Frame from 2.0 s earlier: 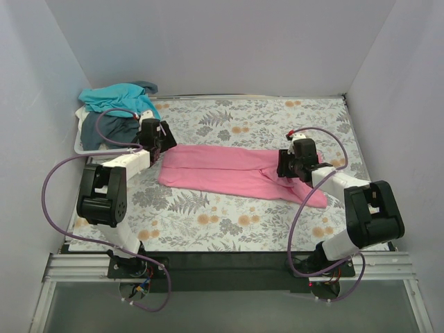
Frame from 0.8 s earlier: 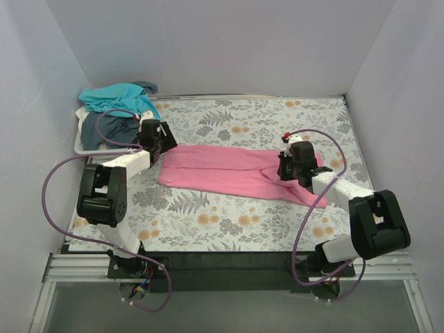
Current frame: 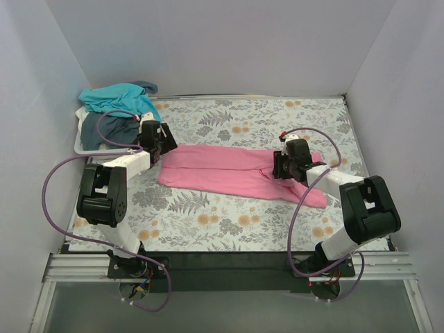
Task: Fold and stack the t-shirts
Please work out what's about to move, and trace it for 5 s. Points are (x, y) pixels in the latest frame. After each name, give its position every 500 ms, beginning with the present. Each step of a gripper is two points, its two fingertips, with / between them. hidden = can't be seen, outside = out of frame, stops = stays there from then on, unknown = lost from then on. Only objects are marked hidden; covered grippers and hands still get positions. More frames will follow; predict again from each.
robot's left gripper: (158, 148)/(173, 142) (158, 148)/(173, 142) (159, 148)/(173, 142) (159, 149)/(174, 143) (160, 149)/(174, 143) (187, 149)/(202, 147) (234, 157)/(248, 158) (235, 158)/(250, 160) (223, 156)/(239, 157) (199, 163)/(216, 162) (200, 168)/(216, 165)
robot's right gripper: (273, 172)/(282, 171) (275, 172)/(278, 171) (275, 171)/(277, 170) (266, 182)/(268, 181) (267, 185)/(275, 183) (284, 181)/(294, 181) (286, 184)/(296, 183) (280, 191)/(290, 190) (281, 189)/(291, 188) (286, 189)/(296, 190) (284, 170)/(292, 171)

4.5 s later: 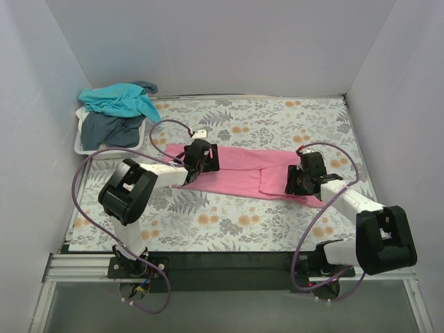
pink t-shirt: (243, 173) (245, 173) (248, 173) (250, 173) (250, 175) (250, 176) (253, 176) (258, 175) (263, 173) (257, 173) (247, 173)
robot's left gripper: (199, 163)/(216, 162) (200, 167)/(216, 164) (208, 182)/(223, 179) (233, 197)/(249, 196) (230, 197)/(247, 200) (226, 202)/(242, 206) (229, 204)/(246, 207) (246, 207)/(260, 211) (254, 207)/(268, 212) (248, 206)/(263, 210) (235, 206)/(252, 210)
robot's right gripper: (286, 189)/(296, 190) (284, 172)/(292, 173) (282, 148)/(290, 148) (273, 131)/(282, 130) (282, 110)/(294, 108) (275, 150)/(285, 149) (269, 149)/(278, 148) (264, 138)/(273, 137) (259, 132)/(268, 131) (252, 129)/(260, 128) (244, 131)/(252, 129)

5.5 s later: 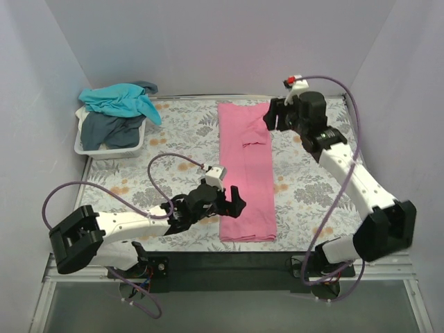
pink t-shirt: (246, 173) (246, 173) (246, 173) (246, 173) (246, 173) (246, 173) (246, 173) (246, 172) (246, 169) (246, 161) (245, 153)
robot's left gripper: (225, 196)/(245, 202) (209, 221)/(227, 223) (209, 233)/(225, 233) (216, 236)/(231, 236) (222, 235)/(234, 235) (220, 238)/(229, 237) (219, 237)/(228, 236) (222, 237)/(225, 236) (220, 221)/(223, 221) (229, 192)/(232, 192) (226, 174)/(228, 174)
robot's right gripper: (263, 117)/(276, 114) (271, 189)/(285, 187) (268, 217)/(280, 216) (267, 233)/(279, 233) (267, 233)/(279, 234) (268, 232)/(276, 232) (267, 231)/(275, 232) (268, 232)/(273, 232) (269, 215)/(271, 215) (267, 187)/(268, 186) (267, 170)/(268, 170)

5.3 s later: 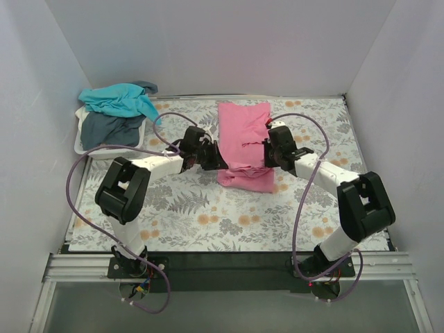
robot's left gripper: (226, 167)/(228, 167) (225, 156)/(227, 155) (224, 151)/(226, 151) (213, 145)/(232, 141) (211, 162)/(220, 161) (220, 169)/(227, 169) (221, 174)/(226, 174) (221, 178)/(227, 179) (221, 182)/(226, 183) stops
robot's right gripper: (265, 160)/(267, 160) (262, 152)/(264, 152) (262, 147)/(263, 147) (256, 143)/(276, 142) (252, 154)/(267, 151) (248, 158)/(260, 155) (247, 162)/(259, 160) (247, 166)/(259, 163) (247, 167)/(259, 164) stops

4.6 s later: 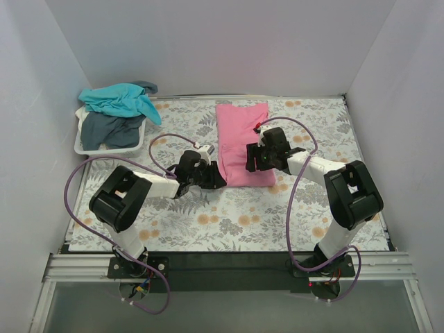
robot's left gripper: (222, 183)/(227, 183) (223, 183)/(225, 184) (221, 189)/(222, 189) (215, 180)/(226, 180) (215, 154)/(226, 154) (215, 154)/(224, 153) (218, 151)/(225, 150) (220, 151)/(223, 150) (219, 144)/(222, 143) (204, 148)/(221, 145) (210, 181)/(225, 179)
robot's right gripper: (246, 167)/(259, 164) (247, 169)/(259, 167) (249, 169)/(261, 167) (250, 166)/(263, 163) (256, 146)/(268, 145) (256, 152)/(265, 151) (257, 148)/(261, 148) (259, 147)/(260, 147) (260, 136)/(262, 136) (259, 141)/(277, 140) (264, 171)/(281, 169)

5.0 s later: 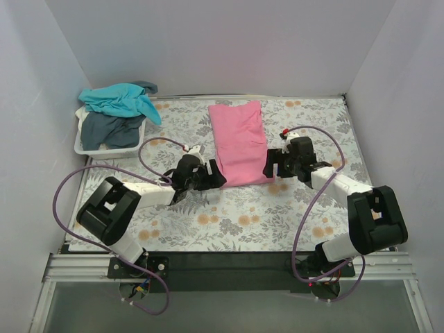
pink t-shirt: (241, 145) (241, 145) (241, 145) (240, 145) (242, 156) (244, 159) (245, 152) (246, 148) (247, 144) stops
robot's left gripper: (210, 181)/(225, 179) (213, 182)/(227, 179) (215, 183)/(226, 180) (222, 186)/(227, 185) (219, 194)/(221, 194) (217, 205)/(219, 205) (220, 160)/(222, 159) (226, 133)/(228, 133) (226, 125)/(228, 125) (224, 126)/(226, 126) (209, 130)/(226, 124)
robot's right gripper: (264, 171)/(281, 169) (262, 175)/(277, 174) (263, 178)/(273, 178) (265, 180)/(270, 180) (265, 193)/(266, 192) (266, 207)/(267, 206) (261, 158)/(263, 157) (266, 137)/(267, 137) (265, 127)/(267, 127) (262, 123)/(264, 123) (255, 119)/(276, 117)

